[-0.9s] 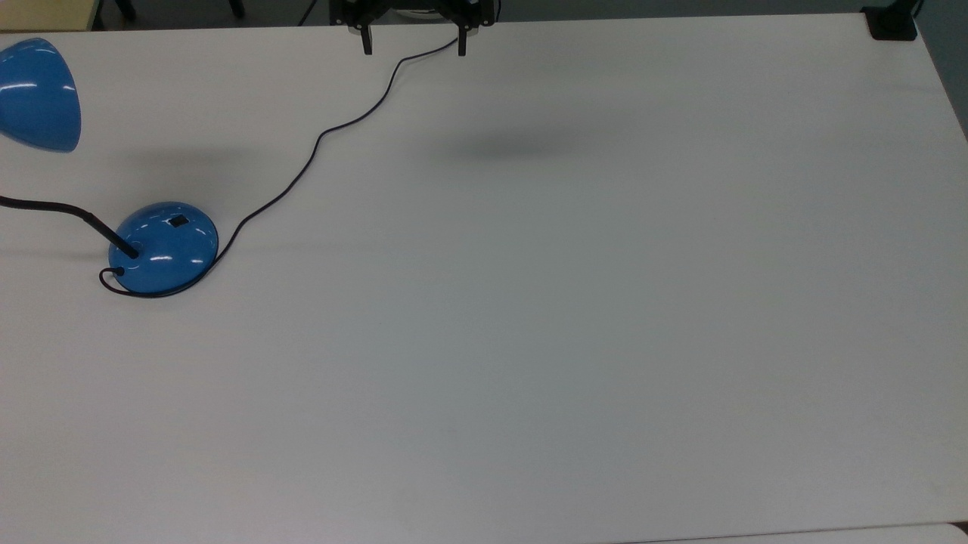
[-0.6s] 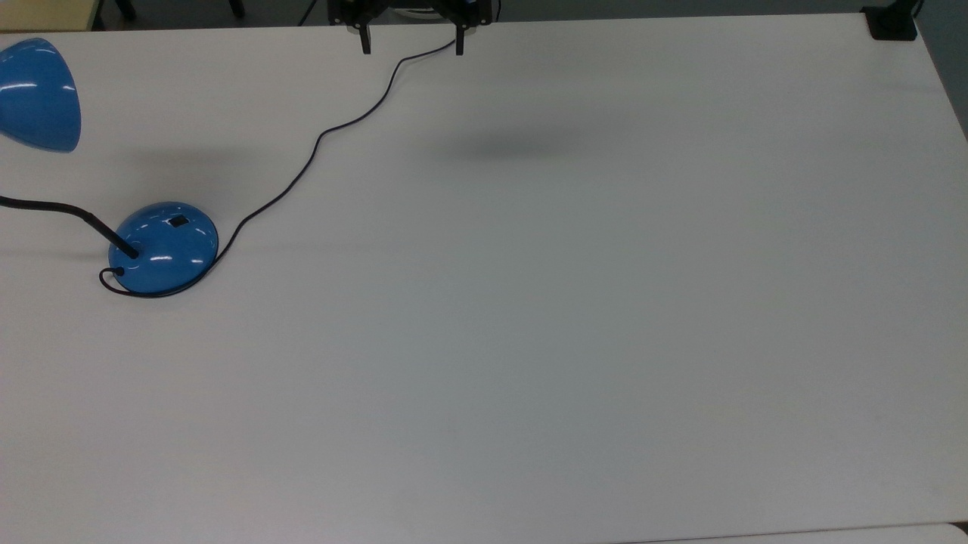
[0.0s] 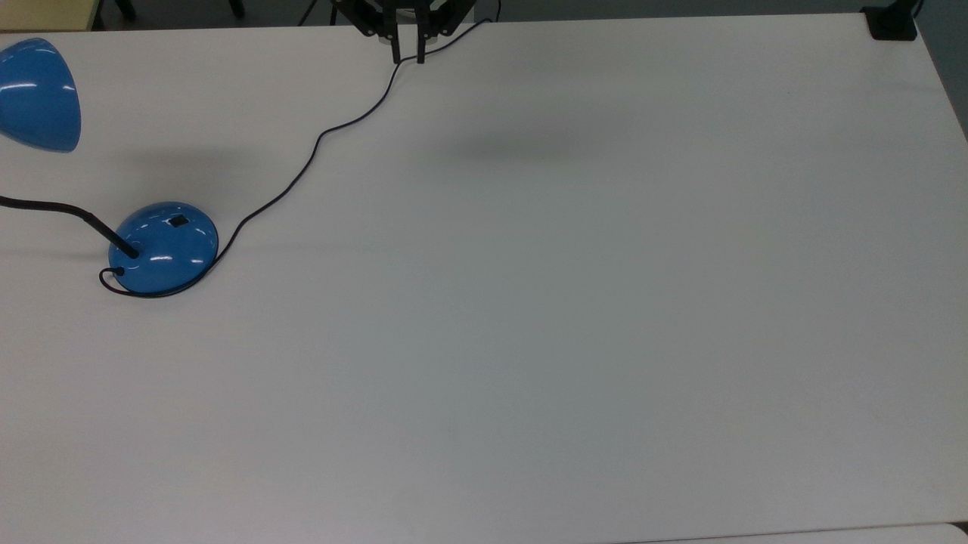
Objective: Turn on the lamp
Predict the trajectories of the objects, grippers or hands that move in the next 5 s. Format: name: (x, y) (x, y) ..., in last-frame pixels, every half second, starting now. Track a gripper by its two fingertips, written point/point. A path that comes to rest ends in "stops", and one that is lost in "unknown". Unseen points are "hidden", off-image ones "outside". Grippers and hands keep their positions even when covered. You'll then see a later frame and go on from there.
gripper: (396, 55)/(420, 54) (397, 57)/(397, 57) (301, 110)/(302, 110) (255, 176)/(255, 176) (205, 206)/(206, 206) (186, 214)/(186, 214) (161, 214)/(162, 214) (164, 216)/(165, 216) (172, 220)/(172, 220) (169, 227)/(169, 227) (209, 225)/(209, 226)

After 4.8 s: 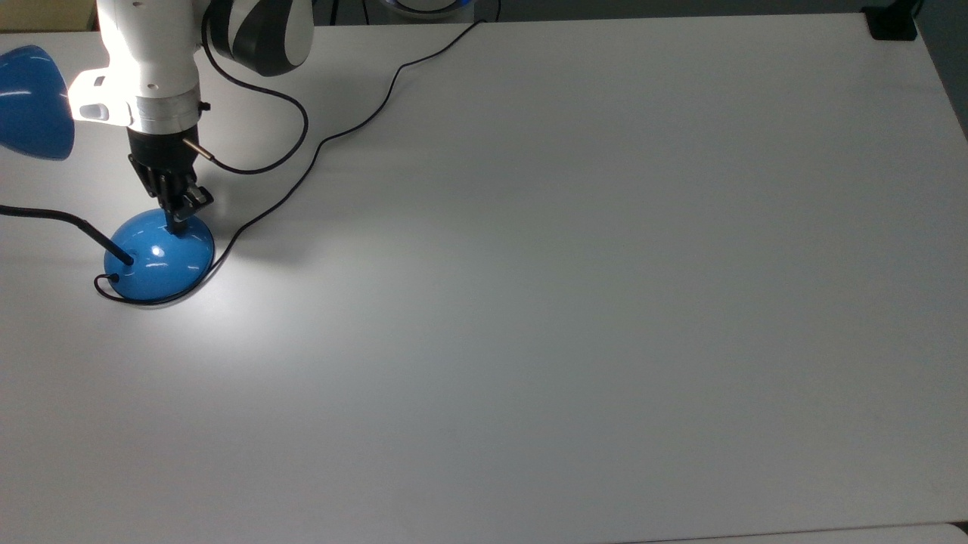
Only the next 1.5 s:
gripper: (176, 228)/(176, 228) (307, 205)/(309, 206) (385, 113)/(413, 116) (375, 59)/(456, 63)

